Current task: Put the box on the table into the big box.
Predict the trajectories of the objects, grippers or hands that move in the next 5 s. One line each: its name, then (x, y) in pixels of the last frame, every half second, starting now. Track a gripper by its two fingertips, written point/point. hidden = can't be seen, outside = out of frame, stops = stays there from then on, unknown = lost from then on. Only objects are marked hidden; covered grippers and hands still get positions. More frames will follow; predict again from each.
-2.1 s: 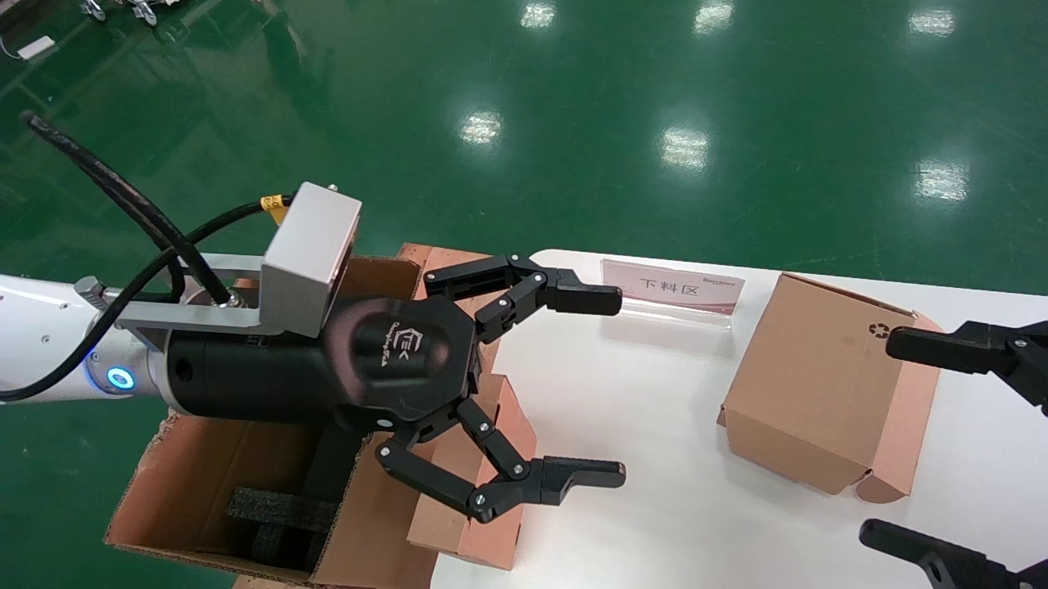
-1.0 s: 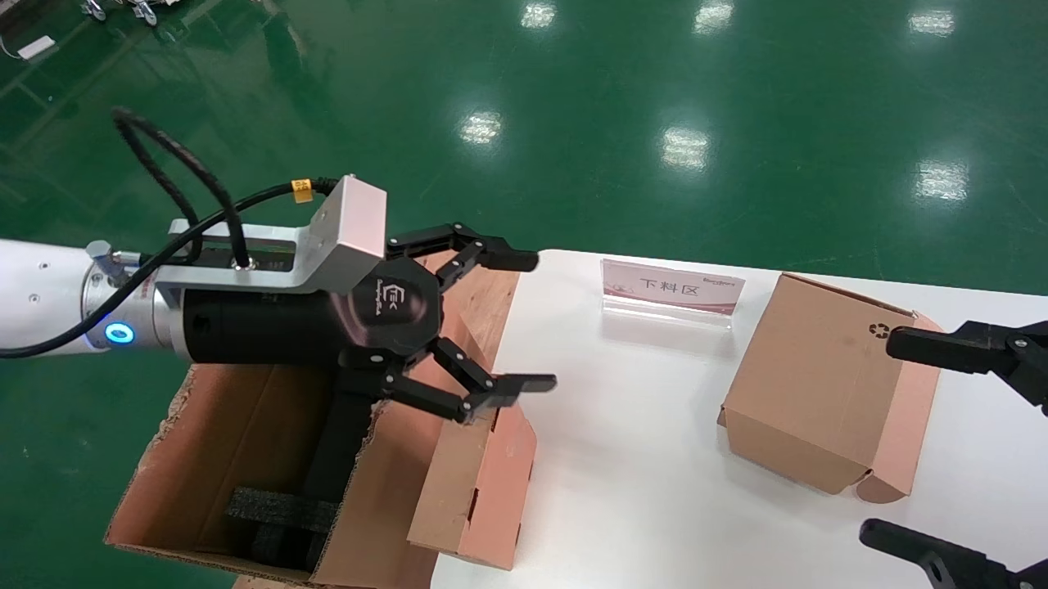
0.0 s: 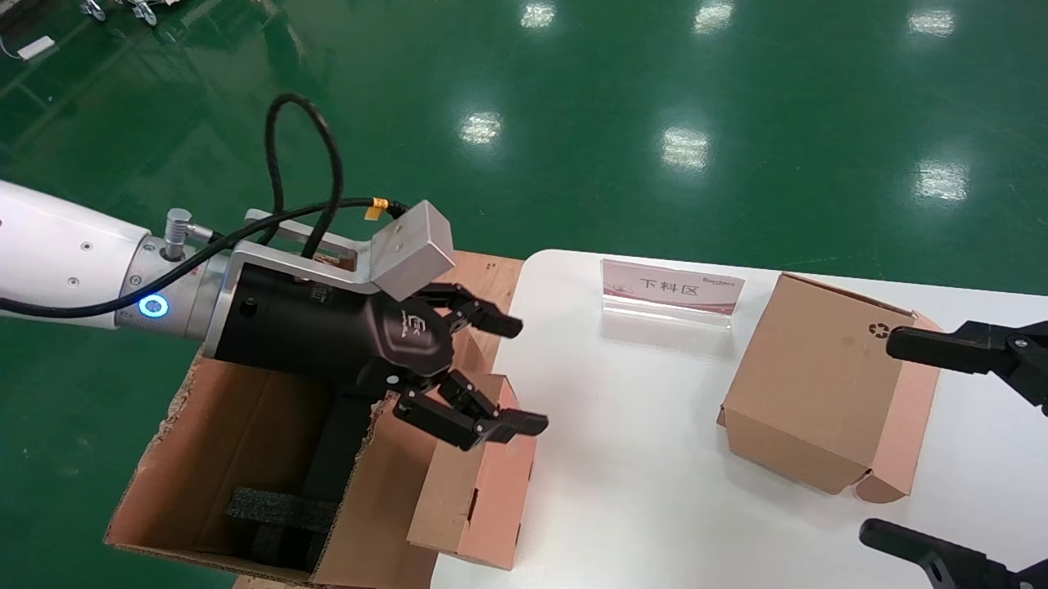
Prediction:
robot's left gripper: (532, 420)/(520, 336) (496, 437)/(478, 363) (477, 476)/(452, 407) (433, 505)/(400, 436) (430, 515)/(388, 448) (458, 505)/(408, 444) (486, 486)/(431, 431) (502, 470)/(446, 419) (509, 463)/(452, 415) stops

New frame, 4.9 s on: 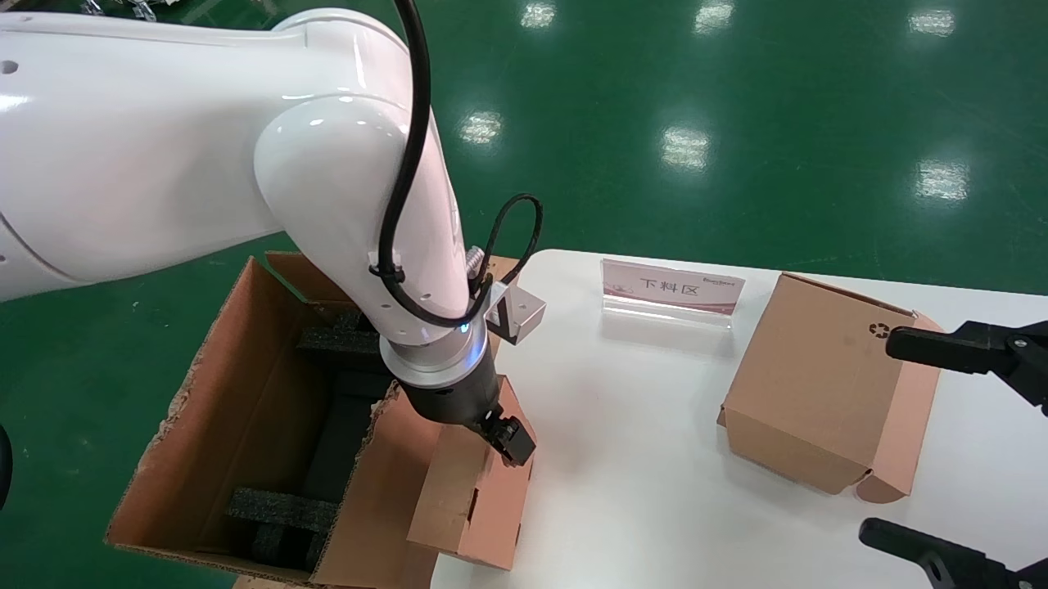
small narrow cardboard box: (473, 470) (473, 470) (458, 458) (479, 360) (486, 244) (427, 101) (326, 130) (224, 159) (170, 198) (187, 252) (204, 305)
robot's left gripper: (511, 461)/(455, 414) (507, 458)/(460, 419) (498, 450)/(471, 428) (506, 394)/(490, 385) (508, 228)/(491, 224) (437, 65)/(418, 62) (309, 4)/outside (208, 90)/(186, 83) (188, 189)/(167, 181) (175, 250)/(154, 244) (206, 282)/(187, 278)
robot's right gripper: (998, 567)/(1008, 379) (990, 558)/(1001, 382) (967, 522)/(977, 398) (950, 476)/(955, 428) (949, 455)/(950, 446) (949, 455)/(949, 446) (949, 472)/(954, 431) (963, 514)/(972, 403) (988, 554)/(998, 383) (997, 566)/(1007, 379) (998, 568)/(1008, 378)

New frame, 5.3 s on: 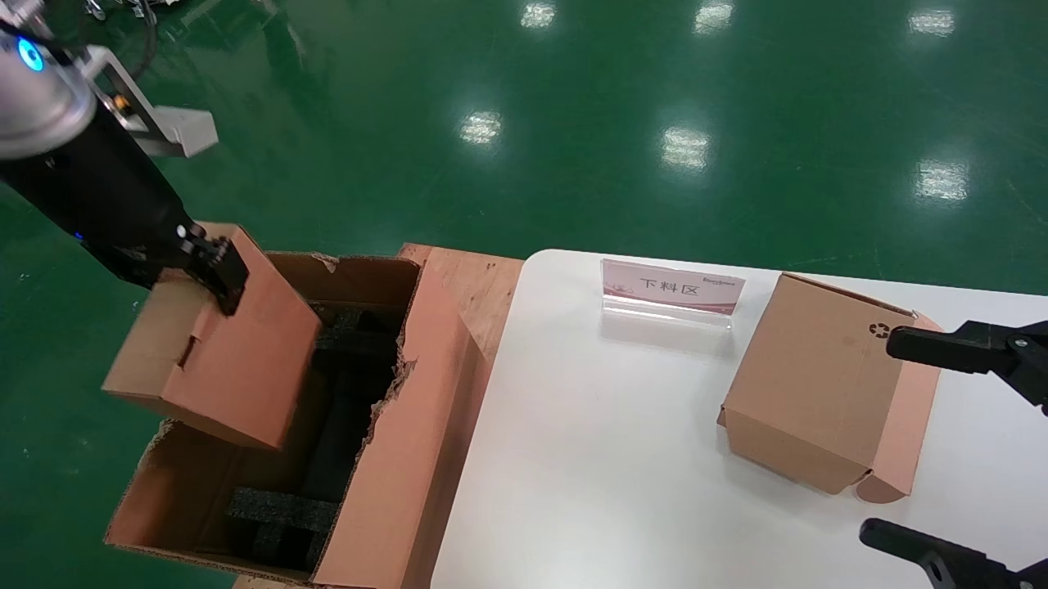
small narrow cardboard box: (215, 337) (262, 357) (277, 350) (268, 375) (258, 376) (248, 378) (237, 380) (238, 384) (240, 393) stops
robot's left gripper: (237, 307)/(219, 303) (277, 328)/(262, 324) (288, 329)/(275, 326) (280, 350)/(267, 347) (269, 367)/(256, 364) (263, 365)/(250, 362) (253, 352)/(240, 349) (250, 358)/(238, 355) (254, 369)/(241, 365) stops

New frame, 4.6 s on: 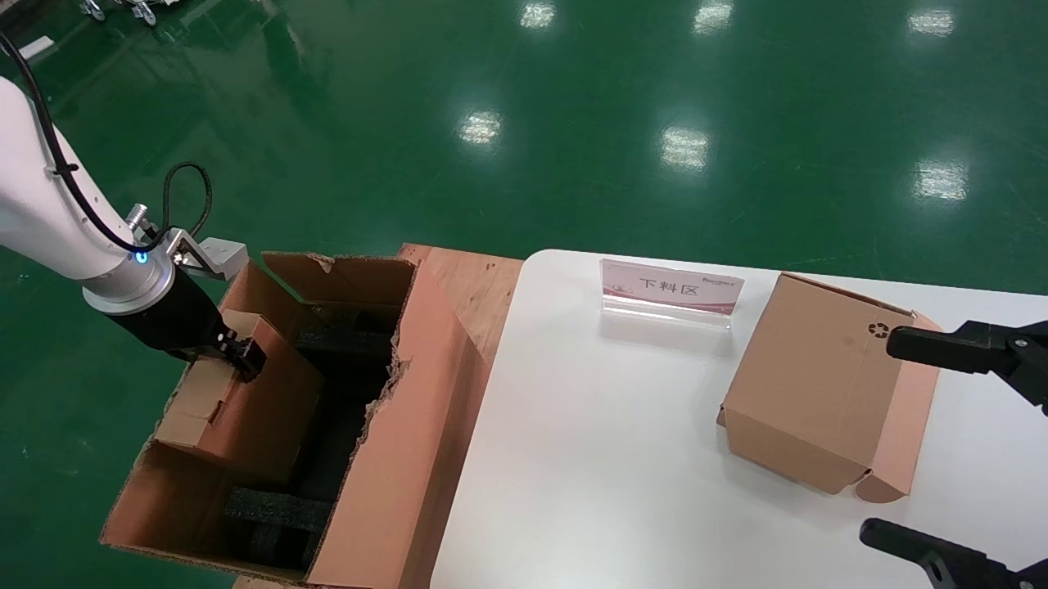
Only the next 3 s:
small narrow cardboard box: (239, 398) (239, 398) (241, 402) (274, 427) (295, 442) stops
robot's left gripper: (251, 375)/(238, 371) (250, 375)/(238, 372) (251, 376)/(234, 372) (257, 377)/(225, 368) (277, 365)/(228, 353) (309, 311)/(257, 300) (324, 265)/(279, 258)

